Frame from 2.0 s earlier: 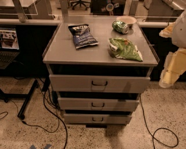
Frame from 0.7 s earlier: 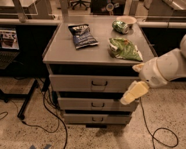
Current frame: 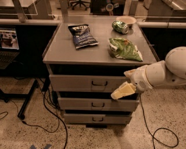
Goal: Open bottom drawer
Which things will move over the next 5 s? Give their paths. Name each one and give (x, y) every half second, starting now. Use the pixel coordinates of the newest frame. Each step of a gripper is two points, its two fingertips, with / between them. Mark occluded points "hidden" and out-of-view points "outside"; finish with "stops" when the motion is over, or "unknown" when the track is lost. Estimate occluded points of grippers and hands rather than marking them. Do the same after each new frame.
robot gripper with yellow fingers: (124, 73)/(112, 97) (119, 79)/(114, 89) (117, 89)/(115, 93) (115, 100)/(114, 103) (114, 111)/(113, 113) (113, 114)/(112, 116) (112, 116)/(111, 118) (112, 118)/(112, 120) (114, 119)/(113, 121) stops

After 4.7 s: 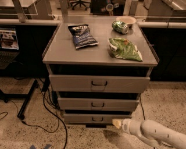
robot gripper with yellow fingers: (113, 120)/(112, 122) (114, 119)/(113, 121) (115, 118)/(114, 120) (116, 118)/(115, 120) (117, 118)/(117, 120) (120, 119)/(119, 121) (123, 118)/(121, 120) (122, 117)/(121, 119) (119, 115)/(118, 117) (118, 114)/(117, 116) (117, 114)/(116, 116)

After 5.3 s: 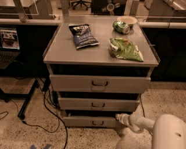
gray drawer with black handle: (98, 120) (98, 122) (98, 123) (98, 124) (98, 125) (98, 127) (98, 128) (98, 129) stops
robot gripper with yellow fingers: (117, 115)/(116, 116) (119, 117)/(119, 119) (121, 119)/(120, 121) (122, 121)/(121, 123) (123, 123)/(121, 126) (123, 126)/(122, 128) (124, 128)/(123, 131) (124, 129)/(122, 132) (124, 132)/(123, 134) (125, 130)/(124, 132) (126, 128)/(125, 130)

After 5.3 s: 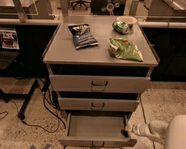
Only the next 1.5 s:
robot gripper with yellow fingers: (126, 127)/(125, 129) (126, 127)/(125, 129) (126, 128)/(122, 127) (125, 128)/(119, 126)

